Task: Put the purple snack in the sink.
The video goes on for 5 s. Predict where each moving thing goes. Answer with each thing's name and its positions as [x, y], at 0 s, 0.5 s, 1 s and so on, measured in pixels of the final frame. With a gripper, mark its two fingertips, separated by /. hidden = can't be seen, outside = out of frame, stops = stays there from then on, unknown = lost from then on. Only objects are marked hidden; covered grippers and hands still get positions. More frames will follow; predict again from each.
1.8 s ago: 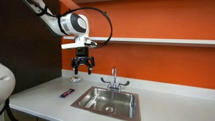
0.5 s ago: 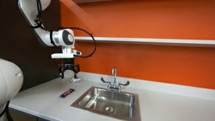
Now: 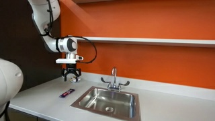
purple snack bar: [67, 93] [67, 93] [67, 93] [67, 93] [67, 93] [67, 93] [67, 93] [67, 93] [68, 93] [69, 93] [73, 86]
gripper: [77, 81]/[66, 81] [79, 85]/[69, 85] [77, 90]/[67, 89] [74, 90]/[64, 89] [72, 91]/[63, 90] [72, 92]/[63, 91] [72, 93]/[63, 92] [72, 94]/[65, 93] [70, 94]/[66, 94] [71, 94]/[68, 93] [75, 88]/[72, 87]

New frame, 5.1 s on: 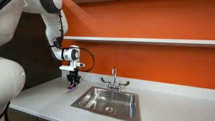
purple snack bar: [74, 85] [79, 84] [88, 85] [99, 88] [102, 94] [104, 99] [104, 105] [104, 106] [104, 107] stops
gripper: [75, 87]/[72, 86] [80, 85]/[77, 84] [90, 87]/[87, 86] [100, 90]/[97, 89] [104, 95]/[101, 94] [105, 101]/[102, 100] [105, 106]/[102, 105] [104, 110]/[102, 109] [104, 111]/[102, 109] [106, 110]/[101, 107] [108, 101]/[101, 99]

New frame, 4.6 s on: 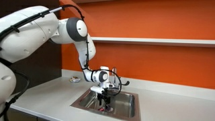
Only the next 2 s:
gripper: [107, 108]/[101, 106] [108, 100]/[101, 98] [104, 95]/[97, 93] [96, 90]/[88, 89] [88, 87]/[78, 87]

